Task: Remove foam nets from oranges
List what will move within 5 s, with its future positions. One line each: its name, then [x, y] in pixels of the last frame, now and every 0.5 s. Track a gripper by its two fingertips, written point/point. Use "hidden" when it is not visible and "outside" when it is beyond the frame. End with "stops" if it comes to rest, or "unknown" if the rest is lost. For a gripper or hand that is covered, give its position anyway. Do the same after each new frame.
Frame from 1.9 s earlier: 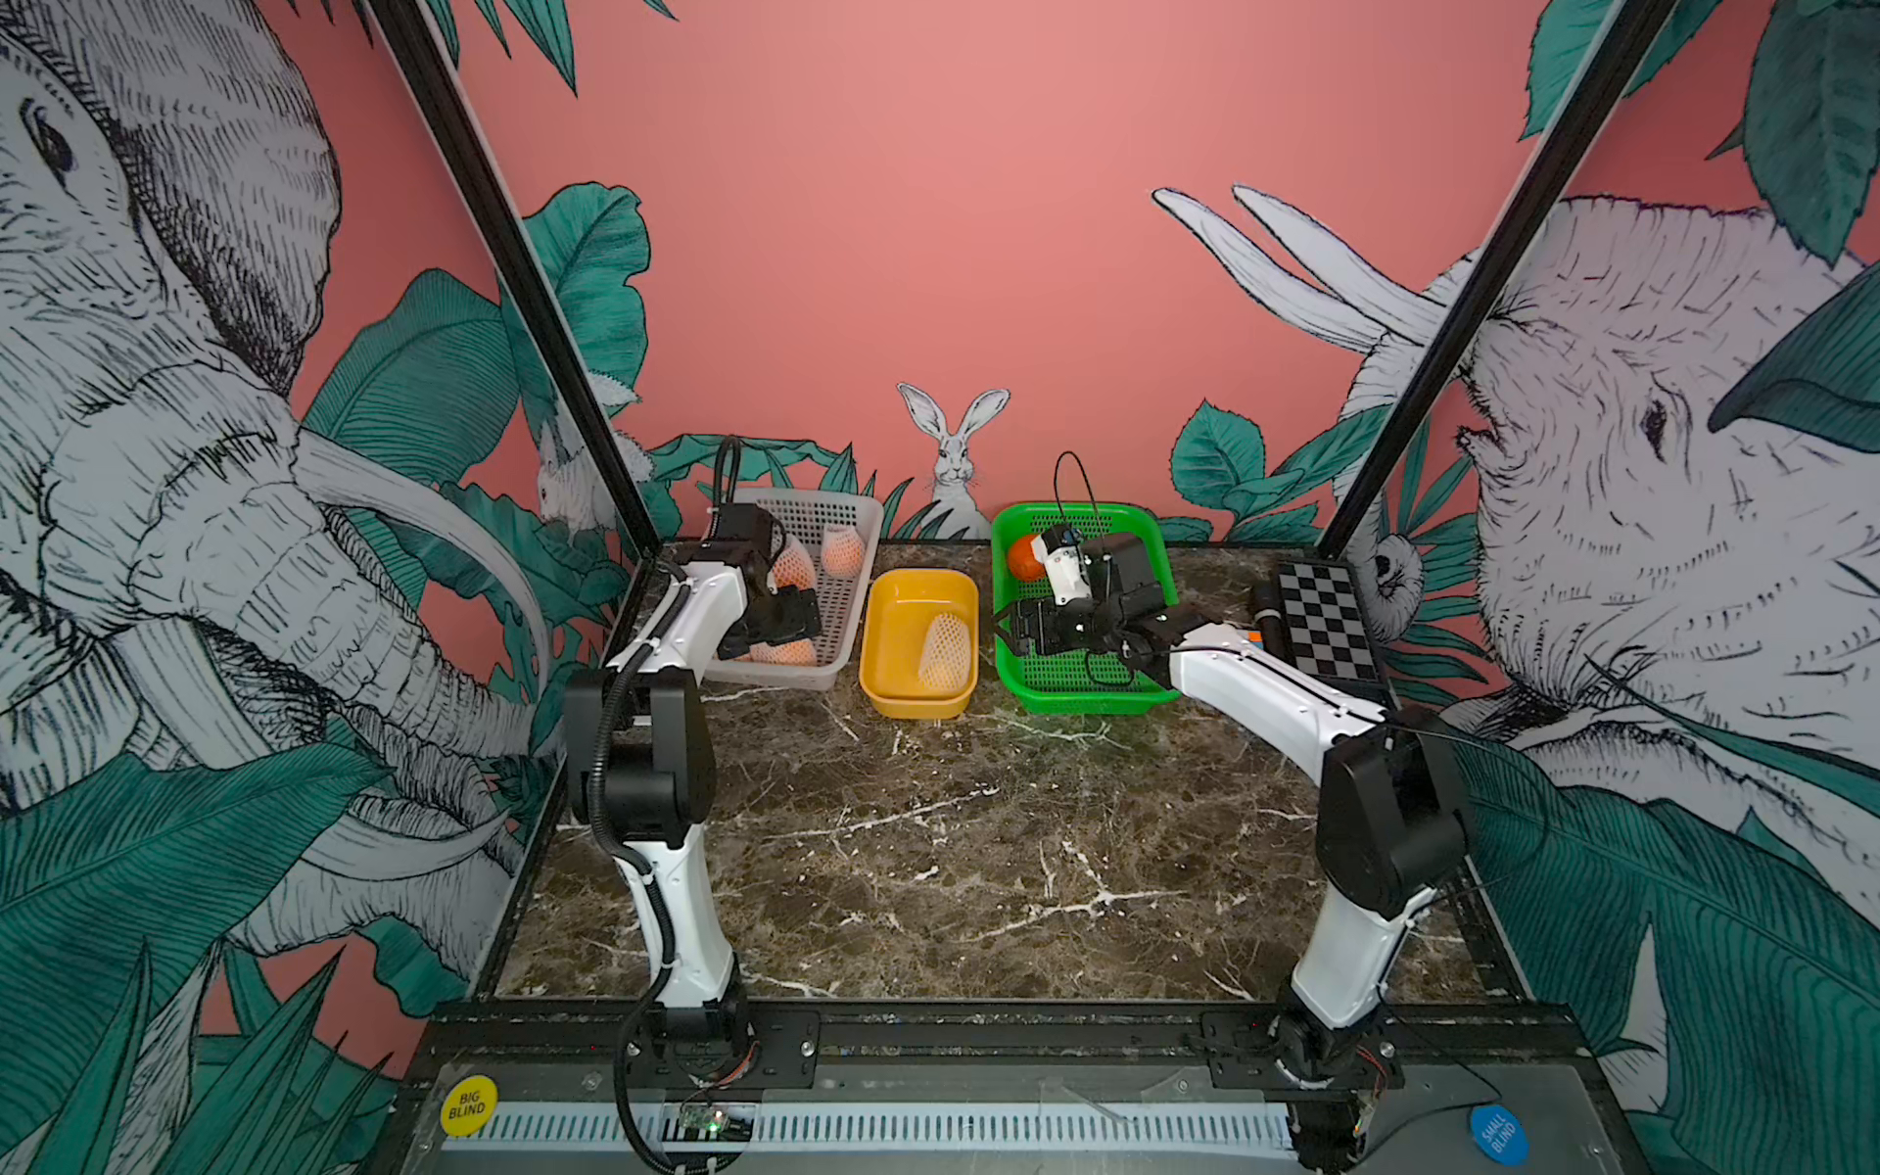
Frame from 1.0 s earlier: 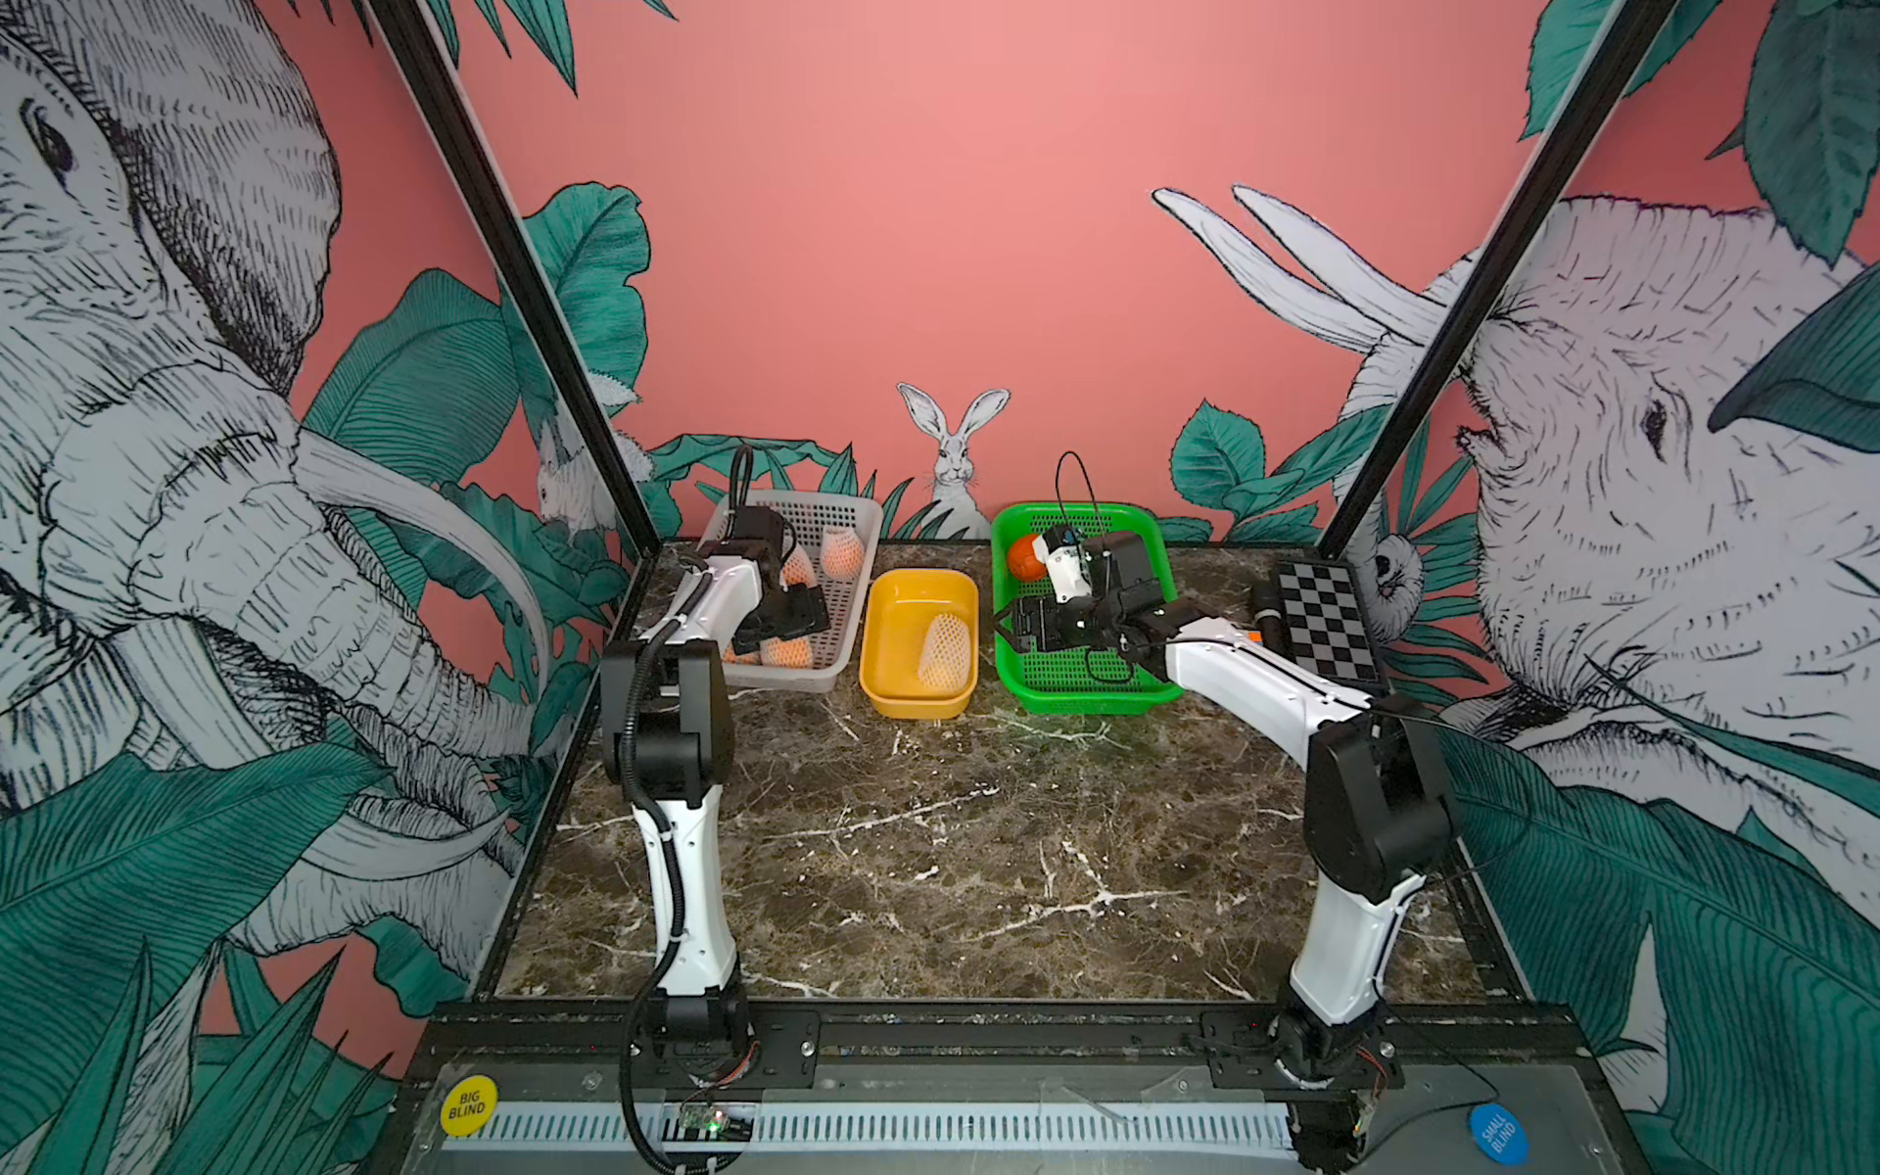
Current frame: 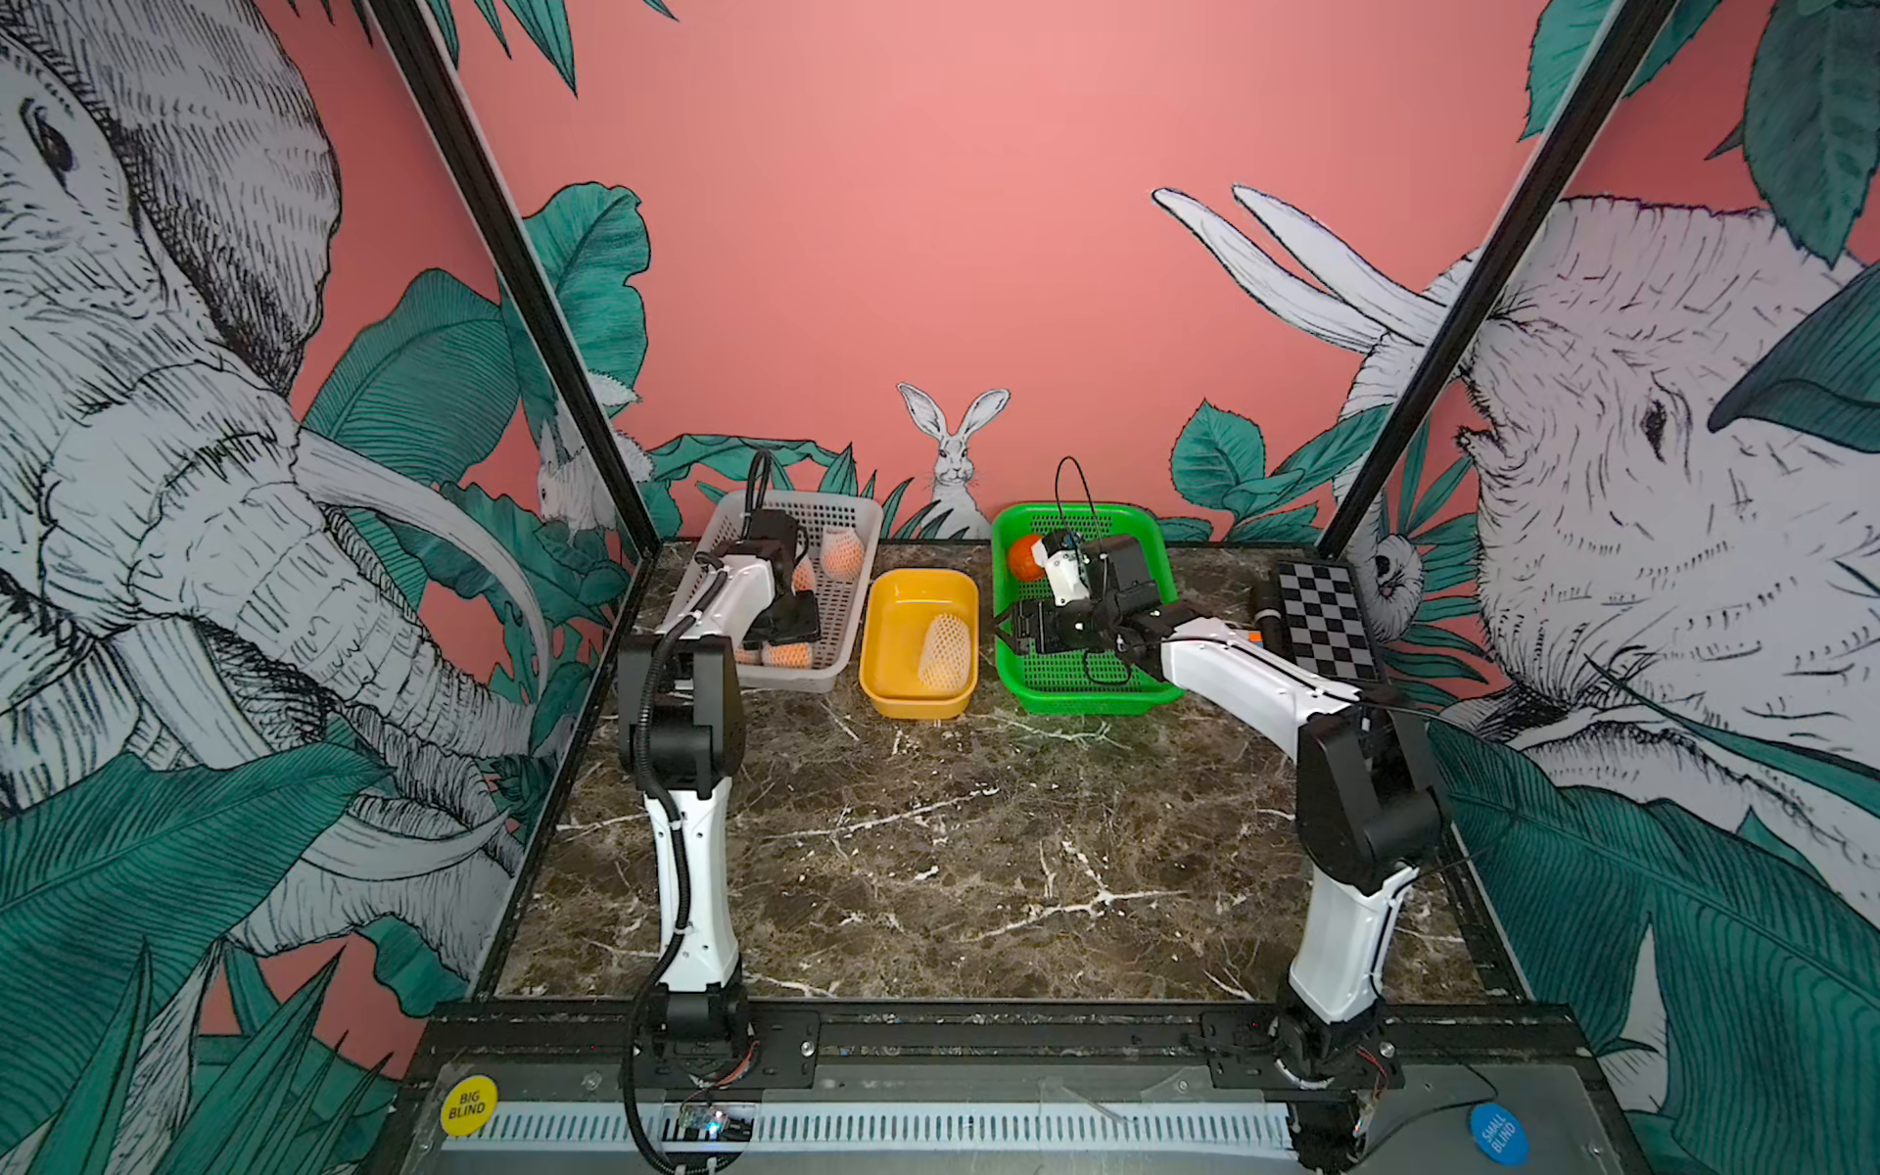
orange: [787, 646] [775, 626] [834, 679] [942, 758] [988, 813] [994, 833] [999, 840] stops
white foam net: [784, 646] [775, 626] [834, 679] [939, 761] [985, 815] [991, 835] stops
left gripper: [802, 649]/[814, 626] [787, 632]/[802, 608] [846, 684]/[858, 652] [936, 798]/[966, 758] [979, 848]/[1011, 813] [982, 868]/[1014, 833] [988, 875]/[1016, 840] [990, 874]/[1010, 834] [976, 867]/[985, 811] [964, 852]/[973, 811] [961, 840]/[973, 808]
right gripper: [1014, 652]/[993, 620] [1019, 640]/[996, 608] [1049, 687]/[1025, 652] [1082, 784]/[1041, 746] [1070, 832]/[1030, 795] [1046, 850]/[1013, 818] [1036, 854]/[1010, 824] [1033, 847]/[1006, 818] [1028, 842]/[1000, 812] [1015, 852]/[990, 821] [1005, 858]/[981, 826]

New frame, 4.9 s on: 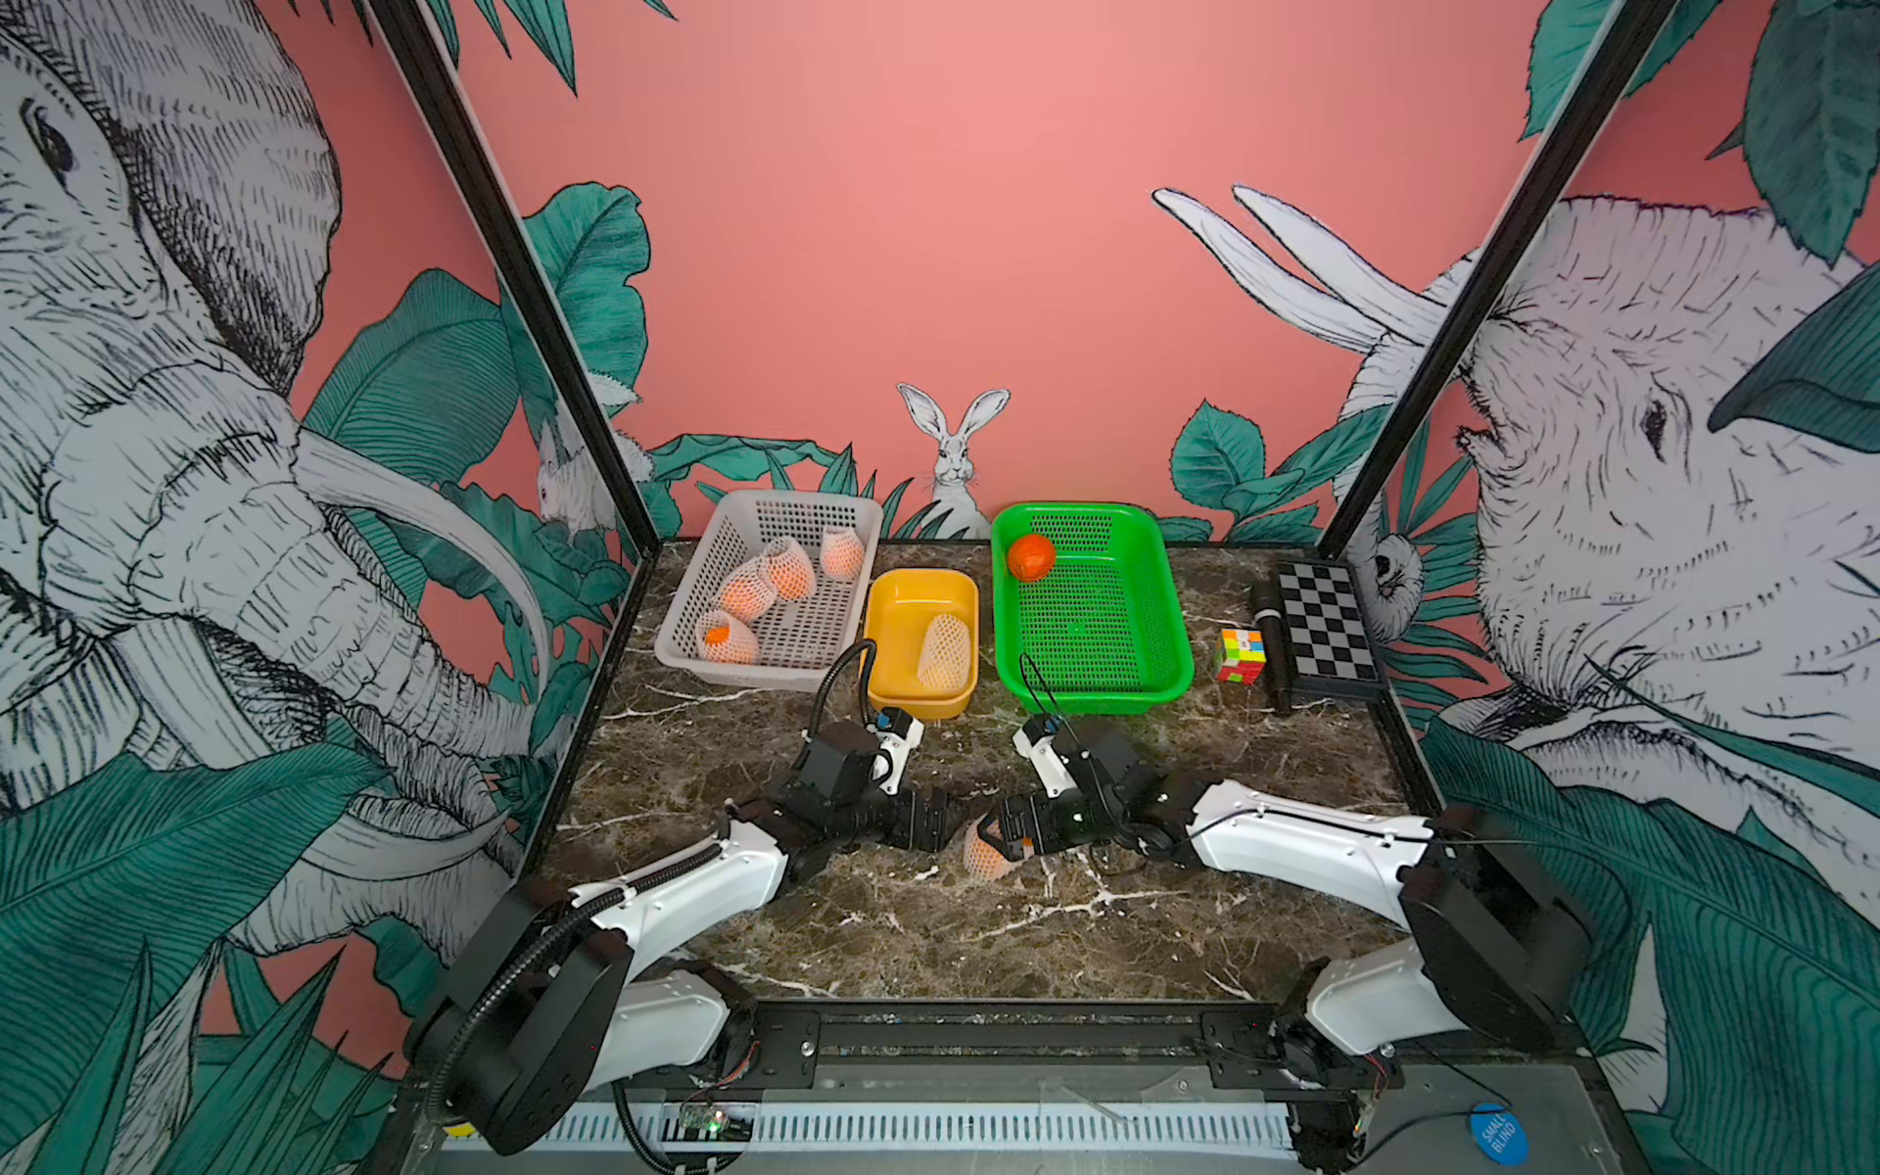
right gripper: [1005, 858]/[981, 825] [1005, 859]/[983, 829] [1006, 860]/[985, 830] [1012, 854]/[990, 826] [1018, 849]/[996, 822] [1034, 846]/[1010, 820] [1049, 845]/[1028, 821] stops

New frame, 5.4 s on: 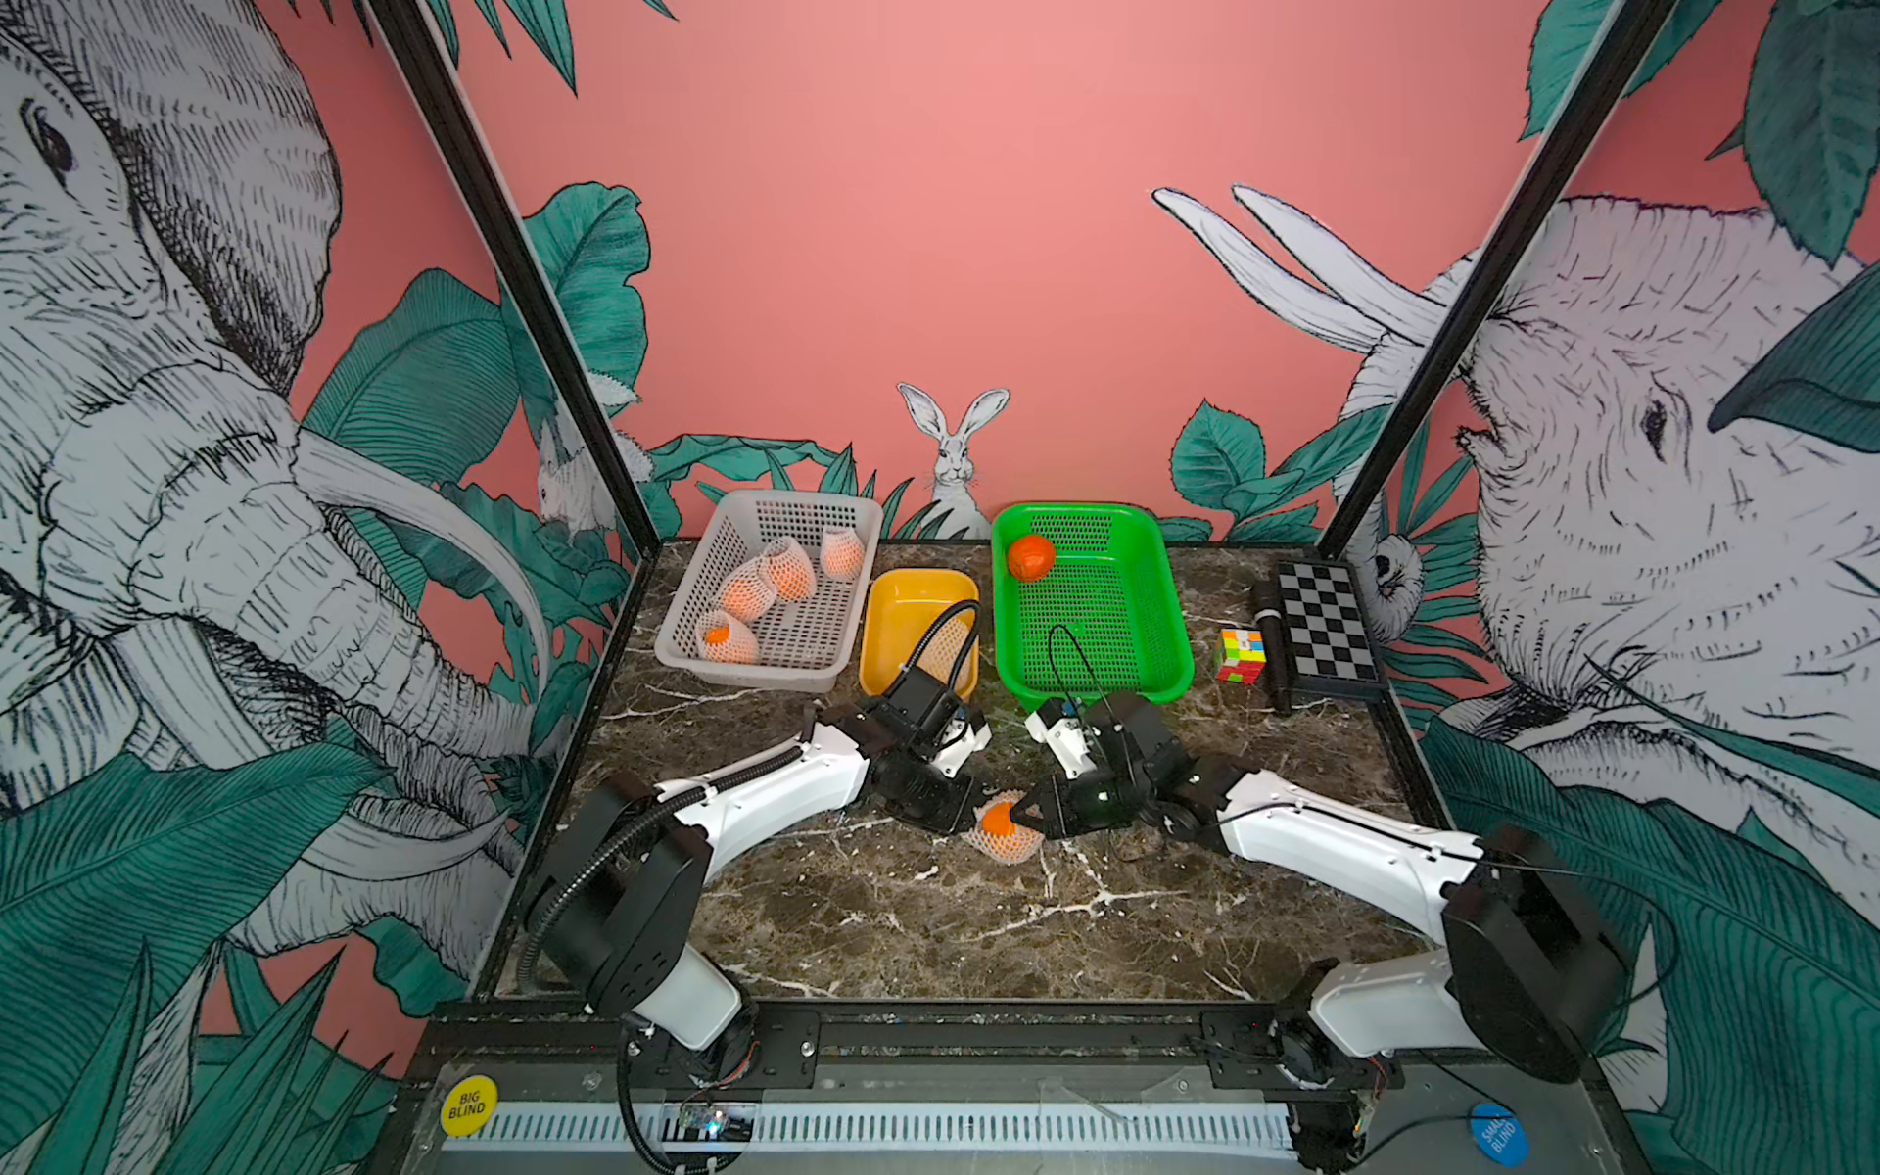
right gripper: [1031, 831]/[1010, 811] [1023, 838]/[1002, 819] [1016, 862]/[1010, 828] [1008, 888]/[1025, 834] [997, 877]/[1023, 832] [991, 857]/[1020, 829] [1032, 840]/[1005, 800] [1031, 818]/[1006, 793] [1047, 818]/[1025, 795] [1060, 830]/[1037, 805] [1038, 847]/[1017, 823]

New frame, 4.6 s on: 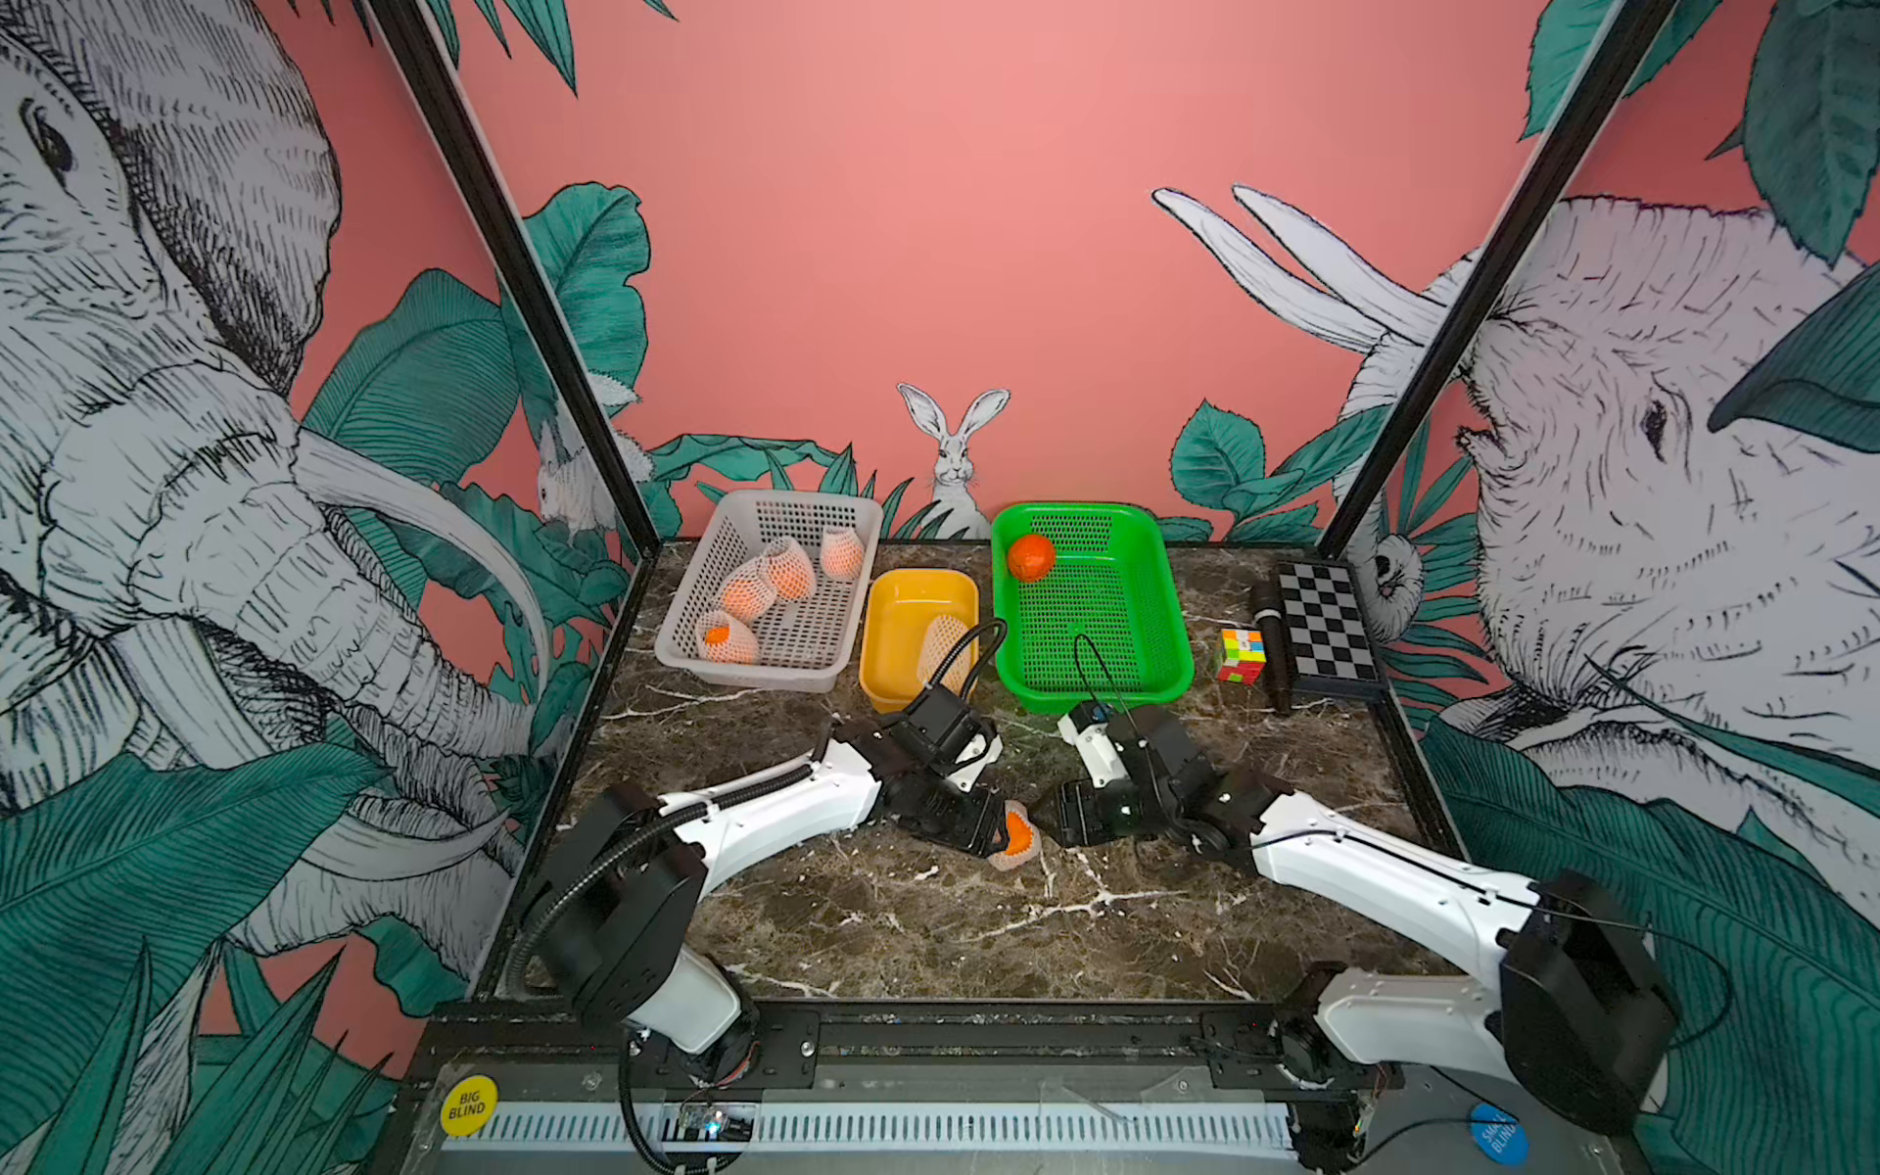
right gripper: [1054, 837]/[1031, 814] [1034, 849]/[1014, 825] [1025, 852]/[1005, 825] [1030, 842]/[1010, 816] [1019, 840]/[996, 809] [1009, 840]/[982, 807] [1022, 838]/[990, 812] [1041, 830]/[1014, 806] [1033, 836]/[1005, 811] [1025, 843]/[996, 817] [1014, 852]/[987, 825]

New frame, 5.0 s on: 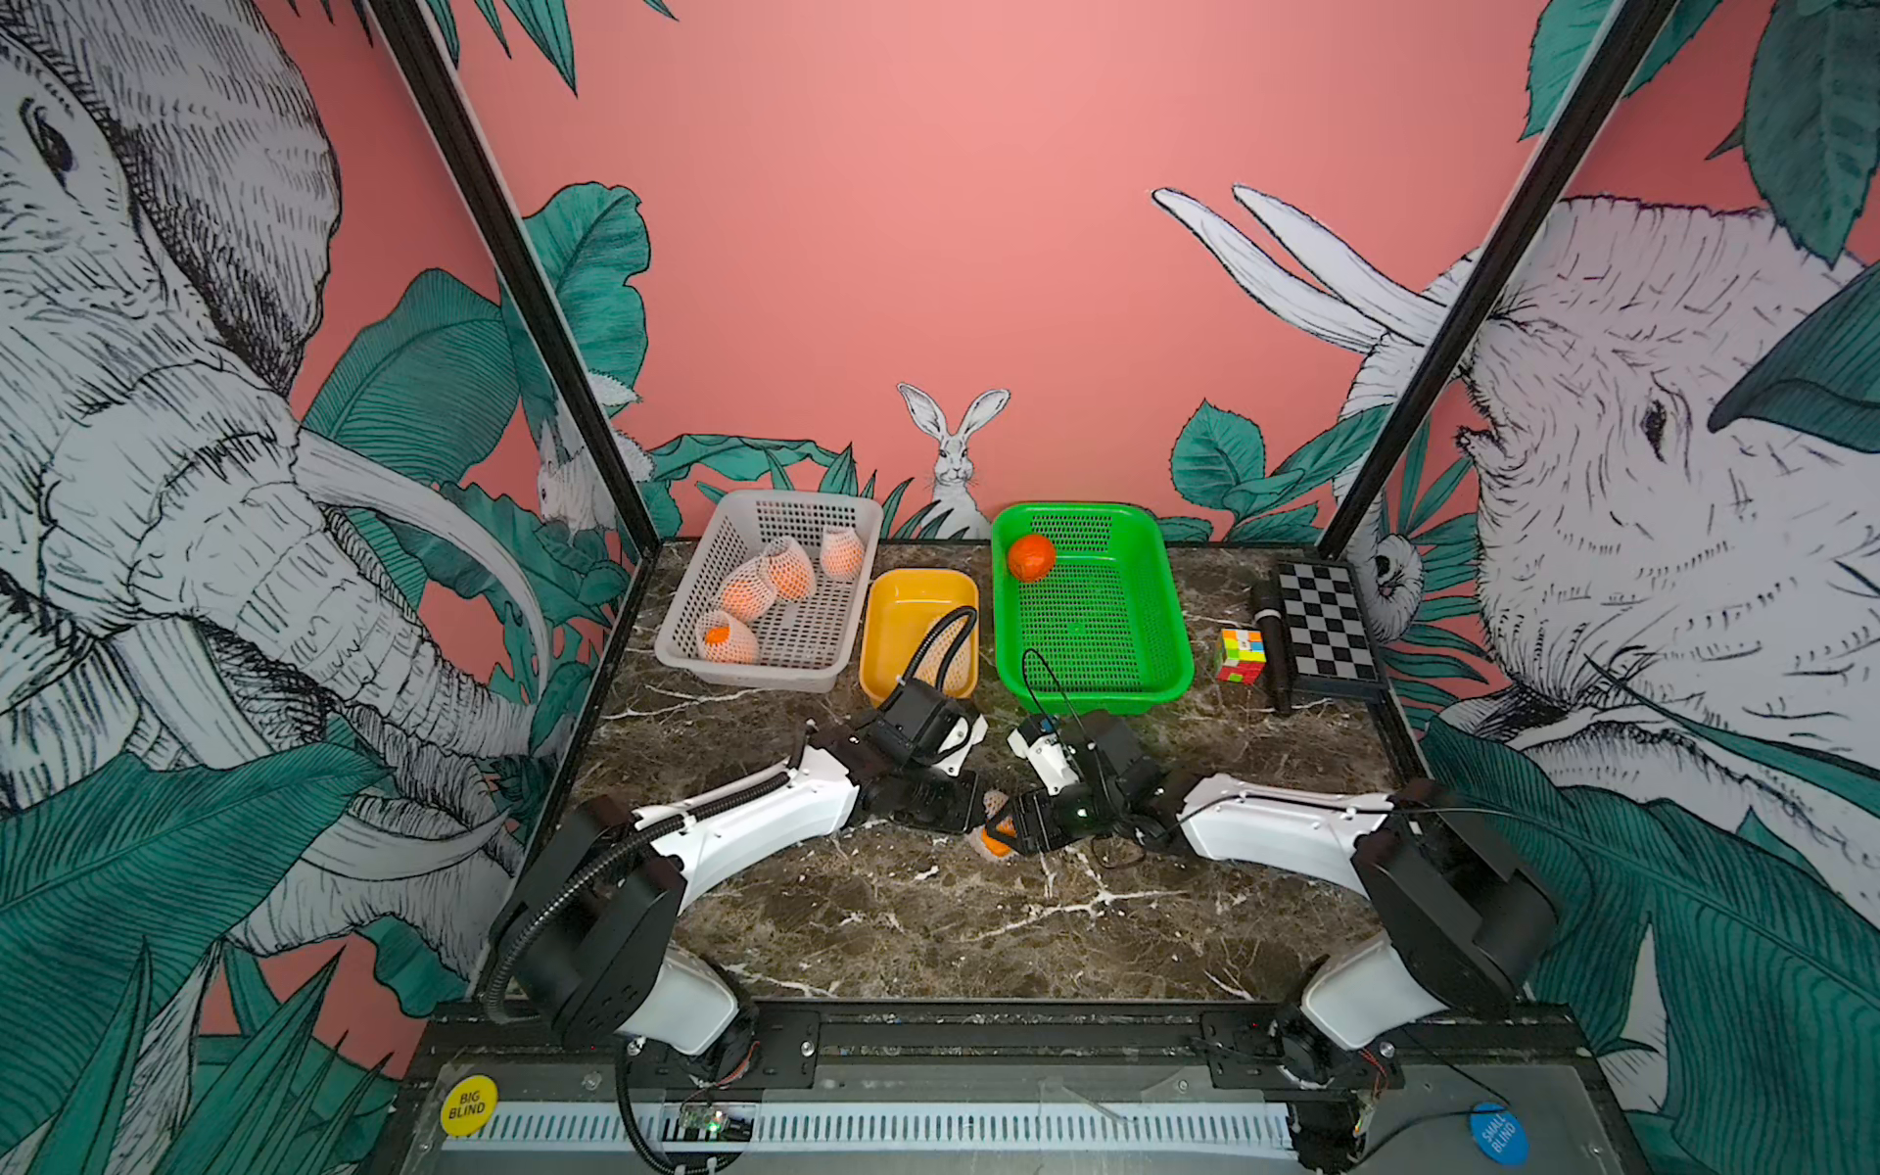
white foam net: [996, 828] [1009, 814] [1016, 805] [1013, 805] [1005, 799] [981, 737] [964, 697] [948, 658] [935, 627] stops
left gripper: [972, 831]/[987, 811] [985, 822]/[996, 803] [993, 815]/[1002, 799] [989, 816]/[999, 800] [984, 811]/[996, 796] [960, 746]/[969, 731] [944, 712]/[956, 693] [927, 677]/[942, 654] [916, 650]/[933, 624] stops
right gripper: [1014, 852]/[987, 825] [1019, 839]/[996, 803] [1022, 831]/[1002, 790] [1026, 835]/[1005, 795] [1034, 834]/[1014, 802] [1061, 820]/[1031, 784] [1062, 810]/[1029, 776] [1063, 801]/[1027, 768] [1057, 800]/[1023, 765] [1026, 836]/[1010, 786] [1044, 792]/[1024, 745]

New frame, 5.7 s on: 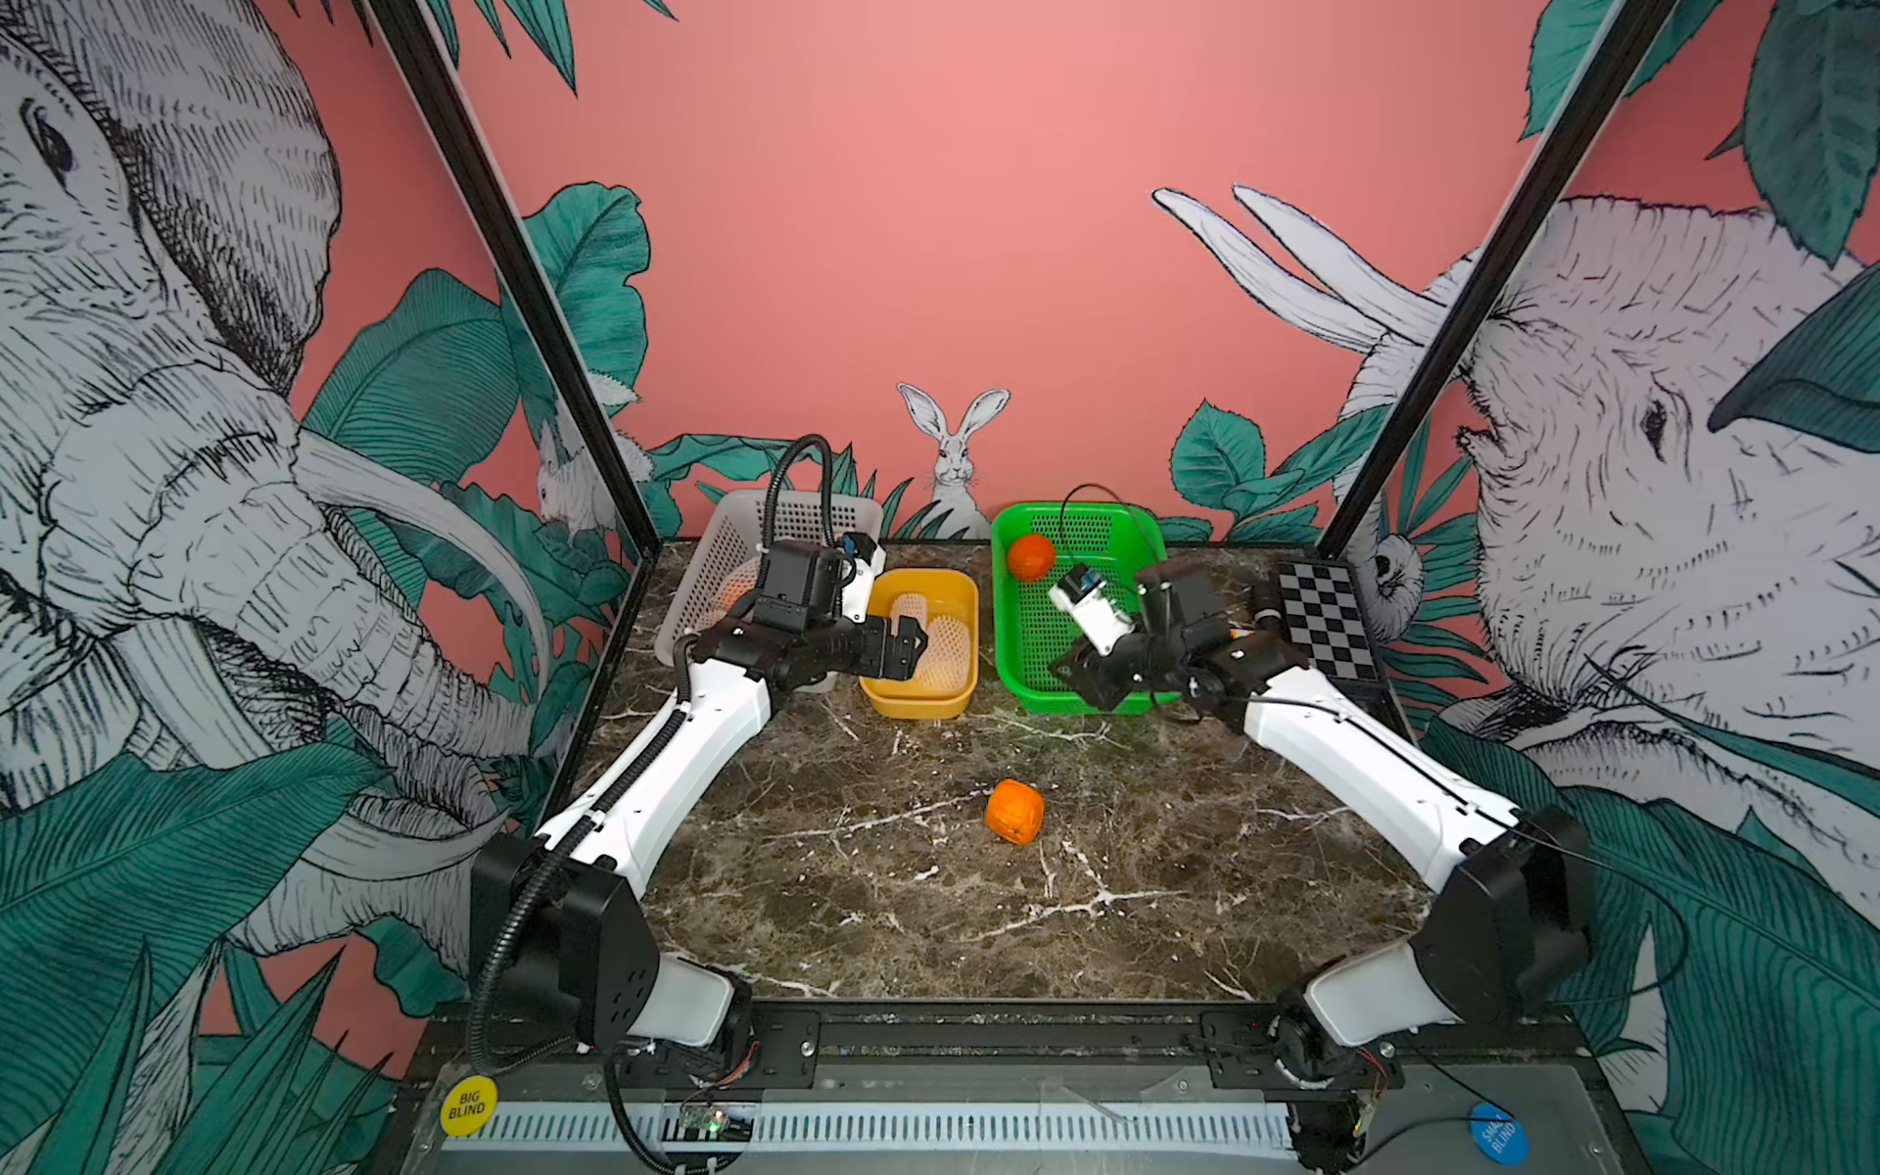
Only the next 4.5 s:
orange: [1014, 811] [1012, 808] [1011, 806] [1033, 721] [1095, 542] [1081, 552] [1079, 567] stops
left gripper: [913, 673]/[925, 634] [911, 682]/[923, 644] [909, 692]/[920, 654] [908, 691]/[920, 653] [906, 672]/[918, 634] [896, 666]/[910, 630] [883, 665]/[894, 625] [817, 622]/[825, 590] [765, 606]/[772, 575] [761, 623]/[772, 596]
right gripper: [1087, 702]/[1052, 667] [1055, 755]/[1035, 715] [1023, 807]/[1017, 762] [1032, 748]/[1030, 704] [1092, 569]/[1080, 536] [1074, 568]/[1062, 540] [1069, 574]/[1055, 540] [1063, 587]/[1047, 558] [1038, 656]/[1017, 626] [1040, 646]/[1019, 617]

